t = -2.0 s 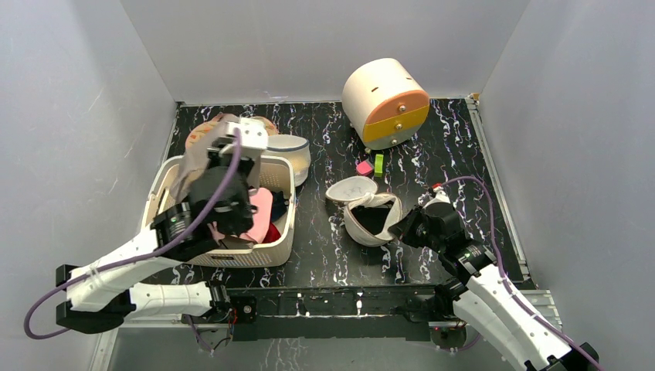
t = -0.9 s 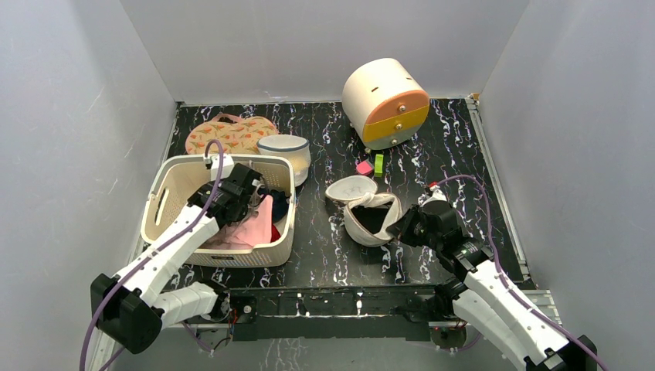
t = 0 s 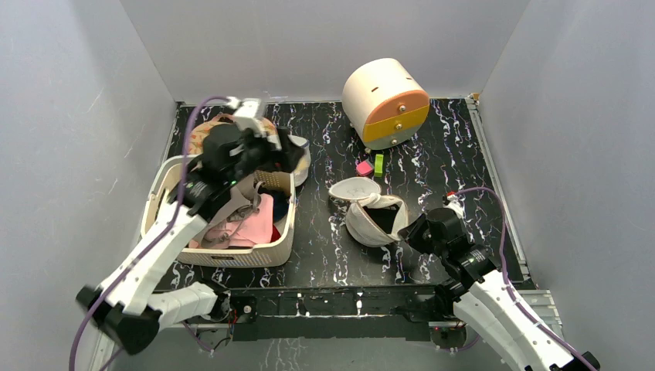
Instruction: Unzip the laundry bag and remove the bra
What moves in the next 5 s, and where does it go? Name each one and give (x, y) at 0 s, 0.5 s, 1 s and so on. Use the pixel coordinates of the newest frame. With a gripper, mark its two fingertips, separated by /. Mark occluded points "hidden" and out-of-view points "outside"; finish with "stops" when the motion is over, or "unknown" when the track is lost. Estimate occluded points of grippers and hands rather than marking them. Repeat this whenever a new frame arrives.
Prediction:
white mesh laundry bag: (370, 212) (371, 213) (369, 212) (371, 213) (373, 213) (374, 213) (375, 213) (376, 212) (374, 216) (368, 223) (367, 226)
robot's left gripper: (279, 146)/(305, 151) (379, 206)/(389, 218) (373, 227)/(379, 231) (371, 233)/(376, 237) (383, 226)/(392, 231) (383, 228)/(391, 234) (380, 220)/(400, 236) (382, 222)/(386, 226) (383, 223)/(383, 223) (377, 238)/(377, 238) (388, 215)/(388, 215)
robot's right gripper: (400, 233)/(401, 233) (402, 236)/(402, 237) (396, 214)/(411, 224) (404, 223)/(406, 225) (402, 237)/(402, 237) (402, 237)/(402, 237) (401, 239)/(401, 239) (401, 239)/(401, 239) (399, 241)/(399, 241) (400, 227)/(400, 228) (393, 234)/(394, 234)

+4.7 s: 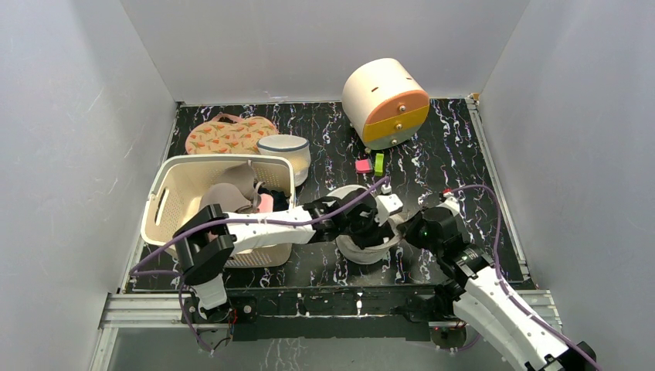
black bra: (372, 233) (381, 215) (388, 198) (384, 199) (383, 192) (357, 153) (260, 130) (225, 177) (244, 204) stops
robot's left gripper: (377, 239)/(377, 239) (388, 214)/(388, 214) (396, 193)/(396, 193) (396, 186)/(396, 186) (395, 172)/(395, 172) (352, 105)/(352, 105) (244, 122)/(244, 122) (230, 166)/(230, 166) (243, 200)/(243, 200) (233, 203)/(259, 197) (219, 175)/(251, 164)
robot's right gripper: (399, 227)/(400, 227) (393, 234)/(394, 235) (389, 219)/(390, 220) (387, 219)/(388, 219) (390, 221)/(391, 222) (391, 223)/(392, 223) (391, 224)/(392, 224) (391, 224)/(392, 224) (391, 224)/(392, 224) (391, 224)/(392, 224) (404, 221)/(406, 222)

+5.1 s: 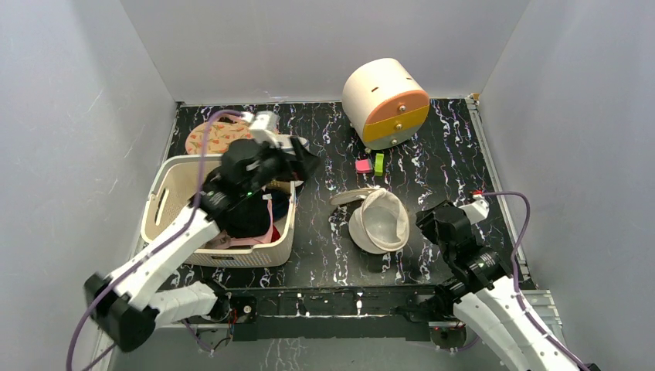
white mesh laundry bag: (376, 218) (376, 216) (376, 215) (376, 215) (376, 215) (375, 215) (373, 216) (369, 219) (370, 231) (369, 239) (364, 237)
robot's left gripper: (298, 157)/(323, 160) (324, 189)/(353, 187) (320, 205)/(347, 191) (328, 205)/(349, 192) (336, 201)/(349, 192) (338, 202)/(341, 199) (344, 183)/(344, 183) (354, 185)/(354, 185) (366, 222)/(366, 222) (357, 253)/(357, 253) (362, 240)/(350, 263)
robot's right gripper: (419, 214)/(424, 219) (409, 203)/(426, 213) (403, 204)/(420, 212) (403, 204)/(420, 212) (403, 204)/(420, 212) (403, 205)/(420, 213) (409, 199)/(426, 207) (417, 193)/(435, 201) stops

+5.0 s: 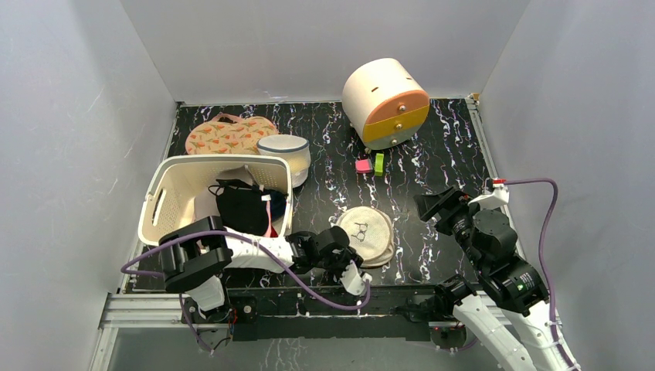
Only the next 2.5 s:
robot's left gripper: (355, 252)/(352, 257) (367, 235)/(357, 265) (327, 138)/(347, 154) (222, 93)/(254, 89) (162, 106)/(203, 98) unknown
robot's right gripper: (416, 196)/(434, 204) (415, 197)/(434, 205) (411, 197)/(433, 206) (402, 175)/(433, 180) (419, 114)/(457, 119) unknown

